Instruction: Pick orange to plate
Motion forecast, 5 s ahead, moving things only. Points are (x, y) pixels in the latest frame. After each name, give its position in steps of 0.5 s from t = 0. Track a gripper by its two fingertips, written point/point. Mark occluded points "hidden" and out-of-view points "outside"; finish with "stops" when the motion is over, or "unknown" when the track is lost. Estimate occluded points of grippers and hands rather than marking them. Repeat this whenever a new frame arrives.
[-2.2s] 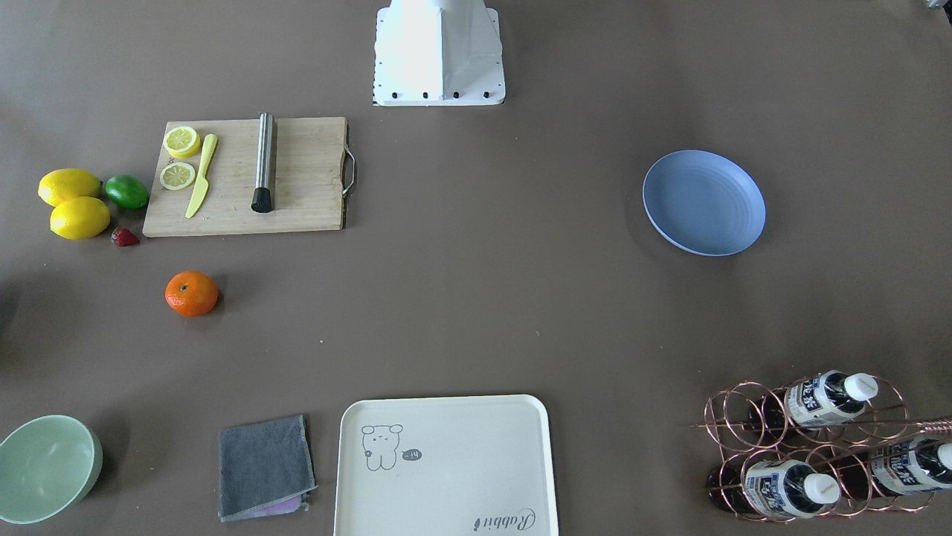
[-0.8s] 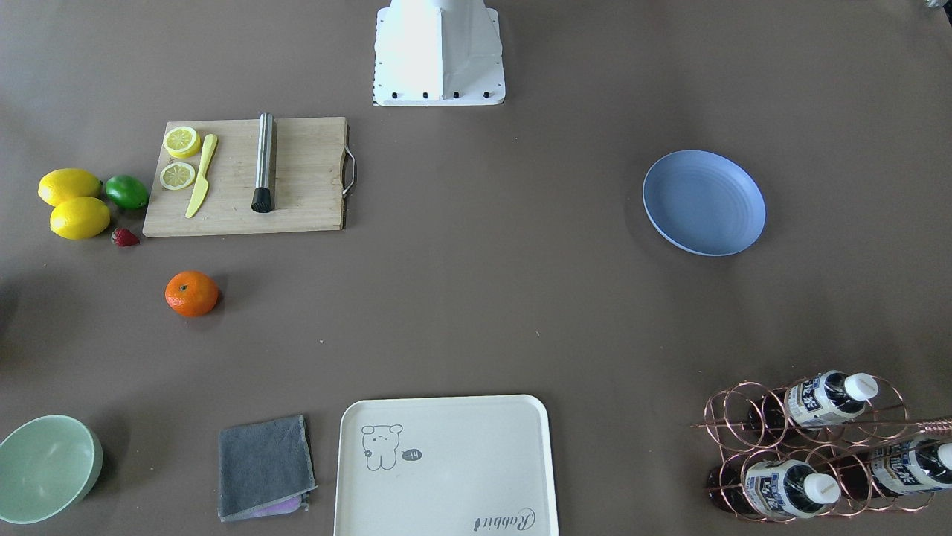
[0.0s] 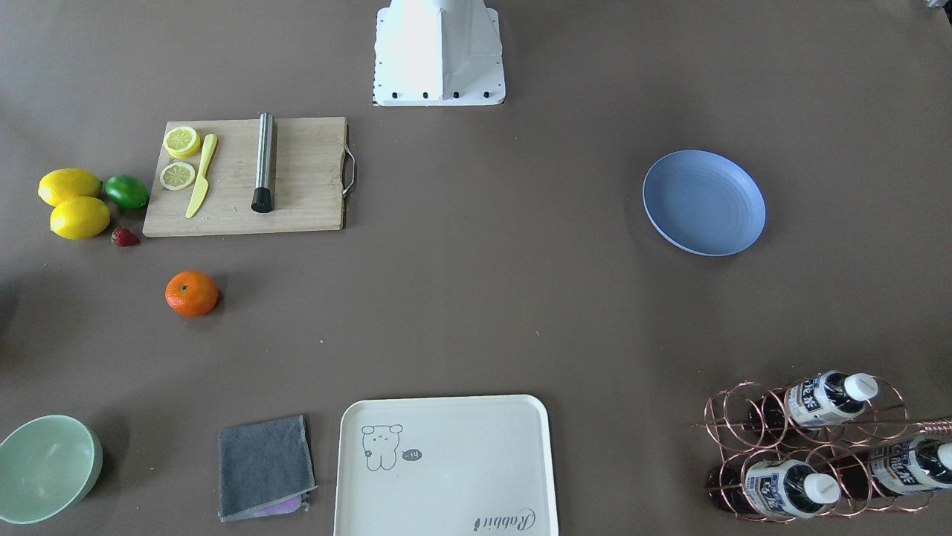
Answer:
blue plate: (704, 203) (704, 203) (704, 203) (704, 203) (704, 203) (704, 203) (702, 203) (701, 203) (671, 216) (623, 231) (528, 240)
robot's left gripper: outside outside outside/(911, 206) (839, 221)/(798, 208) (778, 219)/(744, 207) (764, 218)/(737, 209) (758, 218)/(741, 212) (748, 216)/(747, 216) (712, 227)/(711, 226) (609, 262)/(608, 262) (514, 250)/(513, 250)
robot's right gripper: outside outside outside (19, 249)/outside (50, 256)/outside stops

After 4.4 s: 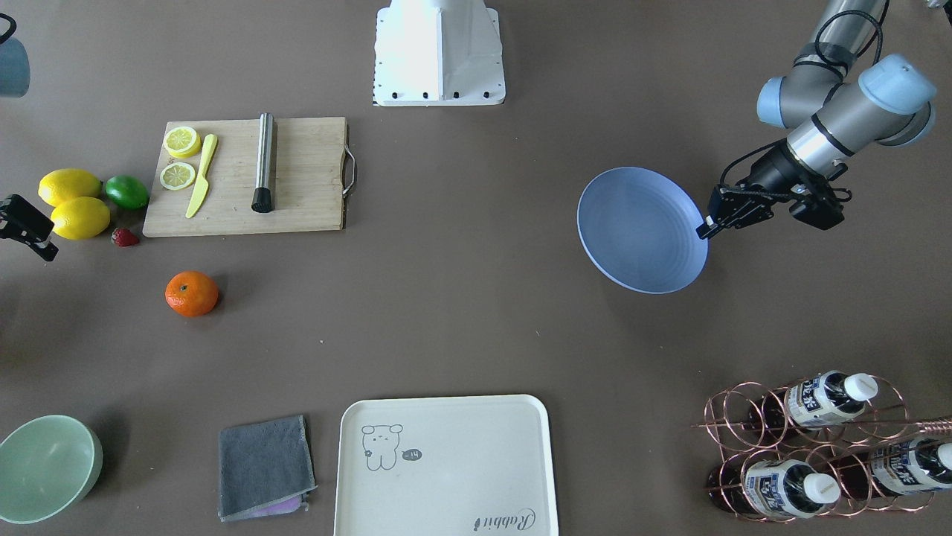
blue plate: (643, 229) (548, 238) (453, 247) (434, 249) stops
orange: (192, 293) (192, 293) (192, 293) (192, 293) (192, 293) (192, 293) (192, 293) (194, 293) (224, 290) (273, 283) (341, 265)
robot's left gripper: (638, 256)/(637, 256) (522, 254)/(521, 254) (497, 241)/(495, 241) (533, 246)/(507, 244) (707, 251)/(654, 242) (941, 225)/(883, 212) outside/(935, 192) outside/(934, 187) outside/(933, 184) stops
robot's right gripper: (51, 256)/outside (52, 257)/outside (53, 258)/outside (60, 261)/outside (109, 284)/(45, 286) (187, 293)/(125, 293) (211, 305)/(153, 307) (226, 298)/(170, 299) (230, 294)/(178, 295) (291, 289)/(249, 288) (408, 260)/(368, 251)

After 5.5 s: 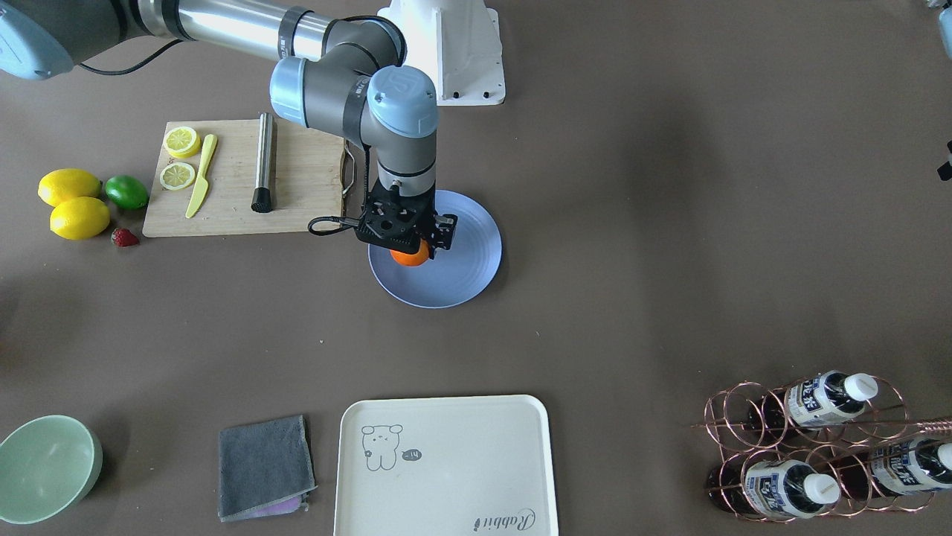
orange: (409, 246) (432, 240) stops
robot's left gripper: outside/(931, 180) outside/(931, 179) outside/(929, 171) outside/(930, 167) outside/(930, 166) outside/(930, 166) outside/(931, 166) outside/(946, 167) stops
robot's right gripper: (445, 250)/(407, 239) (452, 249)/(413, 238) (438, 272)/(384, 261) (246, 303)/(177, 301) outside outside outside stops

